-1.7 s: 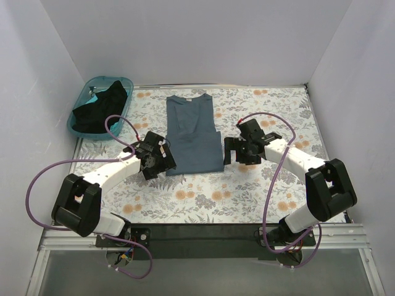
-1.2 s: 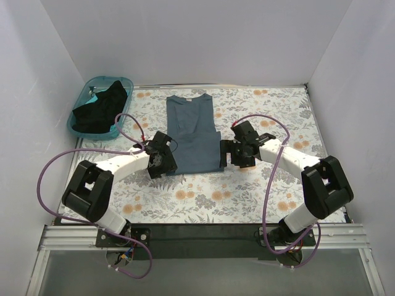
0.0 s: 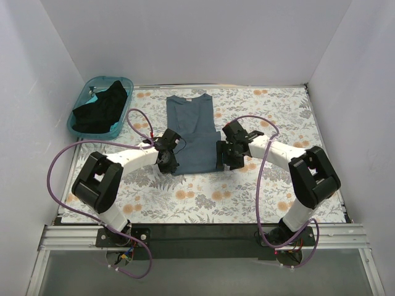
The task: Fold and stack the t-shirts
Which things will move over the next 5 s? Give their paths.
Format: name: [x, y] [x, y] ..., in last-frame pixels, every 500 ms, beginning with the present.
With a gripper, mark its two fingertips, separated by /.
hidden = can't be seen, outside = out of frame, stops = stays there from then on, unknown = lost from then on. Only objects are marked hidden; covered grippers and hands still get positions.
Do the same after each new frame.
blue-grey t-shirt: [193, 136] [193, 136] [193, 136] [192, 142] [193, 158] [194, 160] [195, 162] [195, 162] [194, 161] [193, 159] [193, 156]
robot's left gripper: [173, 173]/[175, 172] [172, 173]/[175, 172] [173, 174]/[175, 173] [174, 174]/[176, 173] [175, 197]/[177, 197] [175, 211]/[177, 210] [172, 182]/[174, 181] [170, 168]/[172, 167] [168, 162]/[170, 161] [165, 159]/[167, 158] [165, 155]/[167, 154]
robot's right gripper: [217, 168]/[229, 169] [217, 168]/[225, 169] [215, 169]/[224, 169] [219, 169]/[220, 169] [228, 189]/[229, 189] [234, 194]/[234, 194] [225, 164]/[226, 163] [218, 149]/[219, 148] [208, 140]/[209, 140] stops

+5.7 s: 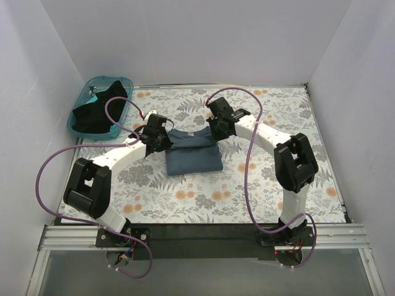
robot's left gripper: [168, 145]/[170, 144] [171, 145]/[173, 145] [165, 142]/[179, 137] [173, 140]/[180, 139] [175, 131]/[182, 129] [171, 126]/[182, 121] [179, 131]/[184, 128] [176, 128]/[185, 124] [182, 146]/[188, 143] [179, 156]/[183, 153] [176, 152]/[182, 149]
robot's right gripper: [215, 140]/[217, 139] [219, 140]/[220, 139] [219, 139]/[227, 137] [213, 139]/[219, 136] [210, 135]/[216, 133] [208, 127]/[213, 126] [211, 130]/[215, 130] [215, 127]/[219, 128] [202, 139]/[205, 140] [211, 145]/[214, 147] [195, 152]/[197, 152]

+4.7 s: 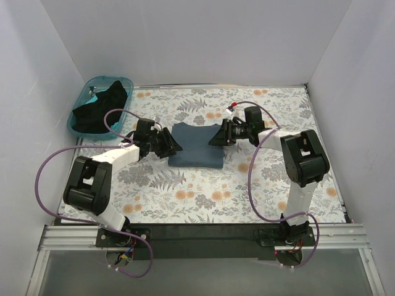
robot's left gripper: [176, 153]/[182, 149] [176, 160]/[179, 159] [176, 161]/[178, 160] [173, 161]/[177, 159] [169, 161]/[174, 158] [169, 162]/[173, 159] [171, 160]/[175, 158] [173, 155]/[177, 153] [180, 136]/[184, 134] [174, 138]/[184, 133] [165, 154]/[180, 148]
robot's right gripper: [208, 143]/[211, 144] [193, 161]/[195, 162] [205, 162]/[207, 163] [217, 162]/[218, 163] [185, 142]/[187, 142] [186, 152]/[187, 152] [184, 160]/[186, 160] [194, 149]/[195, 150] [214, 125]/[216, 126] [219, 128]/[222, 130] [233, 137]/[243, 139]

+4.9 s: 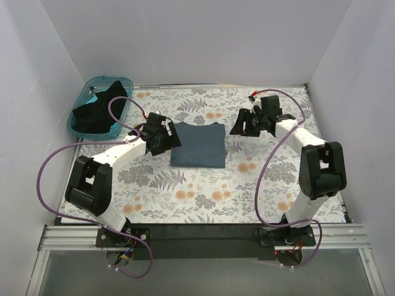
blue-grey t-shirt: [198, 146] [198, 146] [174, 154] [165, 156] [155, 158] [139, 160] [125, 163] [122, 167] [121, 171] [108, 171] [105, 172]
robot's left gripper: [164, 151]/[180, 144] [173, 161]/[178, 159] [146, 167]/[149, 166] [130, 155]/[147, 147] [171, 158]/[186, 157] [170, 163]/[172, 163] [140, 170]/[142, 169] [143, 176]/[145, 175] [139, 175]/[141, 174] [123, 172]/[126, 172] [120, 175]/[123, 175]
robot's right gripper: [231, 133]/[240, 134] [239, 152]/[250, 152] [238, 153]/[248, 154] [236, 153]/[246, 153] [236, 151]/[247, 151] [235, 152]/[245, 152] stops

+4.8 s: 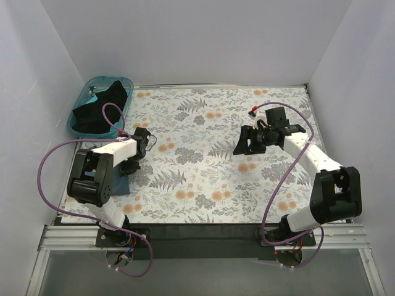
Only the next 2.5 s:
robot's left gripper: [121, 175]/[124, 175] [118, 175]/[123, 175] [132, 174]/[144, 173] [126, 154]/[144, 144] [77, 148]/[95, 133] [86, 151]/[106, 135]
robot's right gripper: [234, 153]/[243, 153] [234, 153]/[243, 153] [236, 147]/[247, 147] [261, 131]/[278, 131] [292, 126]/[322, 131] [290, 129]/[319, 133]

